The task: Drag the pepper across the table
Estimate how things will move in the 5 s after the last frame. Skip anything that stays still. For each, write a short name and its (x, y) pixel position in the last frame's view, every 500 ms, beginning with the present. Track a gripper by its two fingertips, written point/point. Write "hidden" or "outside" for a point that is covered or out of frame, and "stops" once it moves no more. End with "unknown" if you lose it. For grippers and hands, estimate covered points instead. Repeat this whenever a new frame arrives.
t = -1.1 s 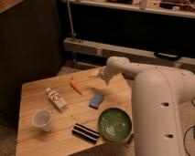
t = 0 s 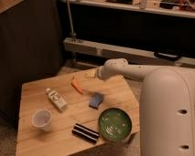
orange pepper: (77, 87) (78, 87) (78, 87) (78, 87) (78, 87) (78, 87) (78, 87) (78, 87) (82, 90) (84, 96) (86, 102)
robot's right gripper: (84, 75)/(100, 77) (75, 76)/(91, 69) (70, 80)/(85, 72) (65, 82)/(79, 74) (63, 82)/(78, 75) (64, 83)/(78, 77) (66, 83)/(78, 79) (71, 82)/(75, 81) (76, 84)/(80, 83) (77, 90)/(82, 88) (79, 95)/(84, 93)

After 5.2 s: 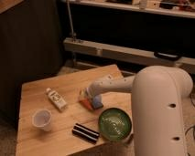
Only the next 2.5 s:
orange pepper: (87, 104) (88, 109) (88, 113) (87, 118) (86, 121) (85, 122)
robot's right gripper: (79, 96)/(84, 94) (78, 100)/(83, 98) (78, 105)/(82, 102) (77, 110)/(82, 106) (75, 114)/(79, 110) (73, 119)/(76, 114)

